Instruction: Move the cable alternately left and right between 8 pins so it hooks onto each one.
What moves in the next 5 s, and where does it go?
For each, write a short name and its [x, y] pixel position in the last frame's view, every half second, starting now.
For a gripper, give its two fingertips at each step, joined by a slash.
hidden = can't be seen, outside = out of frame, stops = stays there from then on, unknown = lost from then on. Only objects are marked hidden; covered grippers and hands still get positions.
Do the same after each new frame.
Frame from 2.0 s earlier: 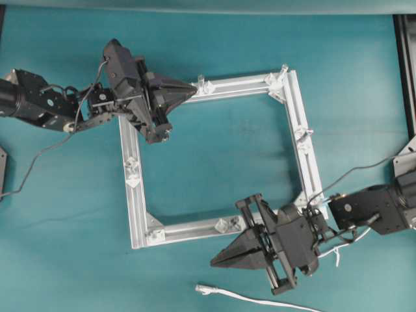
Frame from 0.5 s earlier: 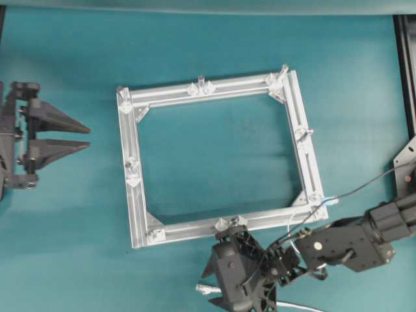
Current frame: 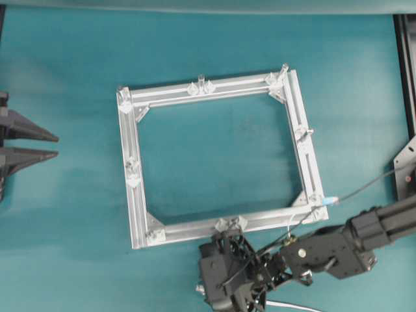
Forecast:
white cable: [325, 276] [325, 276] [329, 275] [337, 270] [344, 264] [339, 256] [328, 252] [321, 251] [310, 252] [302, 251] [294, 249]
robot's right gripper: [209, 305]/[202, 275] [206, 299]/[203, 287] [217, 301]/[214, 289] [250, 282]/[249, 270] [249, 229]/[253, 218] [232, 187]/[238, 179] [192, 186]/[199, 177] [177, 198]/[182, 190] [159, 252]/[163, 242] [166, 286]/[171, 276] [138, 296]/[143, 285]

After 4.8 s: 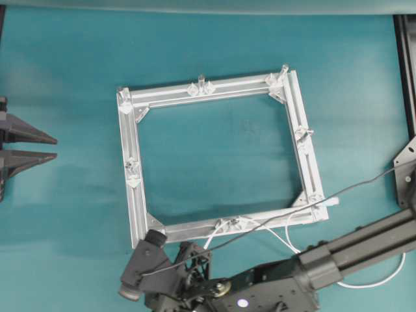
white cable: [298, 250] [287, 247] [278, 242] [273, 240] [272, 238] [266, 236] [259, 233] [250, 230] [241, 227] [232, 224] [224, 220]
robot's right gripper: [147, 293]/[152, 283] [115, 284]/[121, 273] [99, 241]/[106, 233] [103, 206]/[110, 198] [116, 195]/[124, 187] [152, 188]/[160, 181] [154, 143]/[162, 137] [127, 133]/[134, 126] [103, 141]/[109, 132] [84, 130]/[90, 122] [88, 91]/[95, 84]

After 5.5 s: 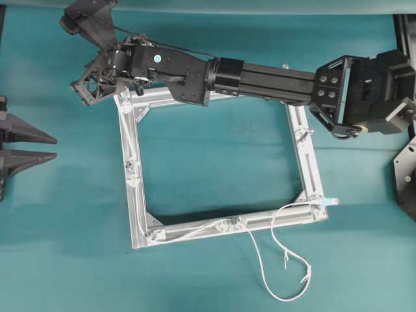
white cable: [215, 216] [213, 214] [209, 210] [205, 205] [201, 199] [199, 194] [197, 188] [196, 183] [196, 175] [197, 166] [198, 162]
robot's right gripper: [95, 69]/[103, 63] [119, 73]/[126, 67] [140, 105]/[147, 99] [147, 121]/[153, 115] [156, 146]/[160, 140] [186, 148]/[190, 143] [213, 150]/[216, 145] [227, 130]/[231, 125] [252, 103]/[256, 98] [272, 74]/[277, 69] [281, 64]/[286, 58]

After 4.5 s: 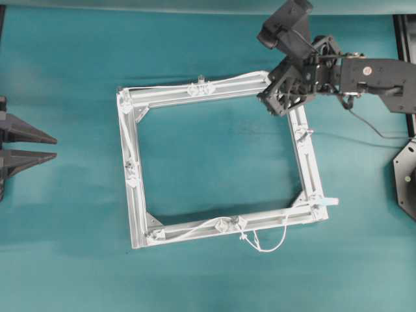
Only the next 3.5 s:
white cable: [197, 166] [198, 162] [198, 159] [198, 156] stops
robot's right gripper: [272, 74]/[277, 69] [281, 64]/[286, 58] [288, 53]/[293, 47] [297, 56]/[303, 51] [298, 58]/[304, 53] [297, 66]/[303, 62] [294, 82]/[300, 80] [292, 85]/[298, 83]

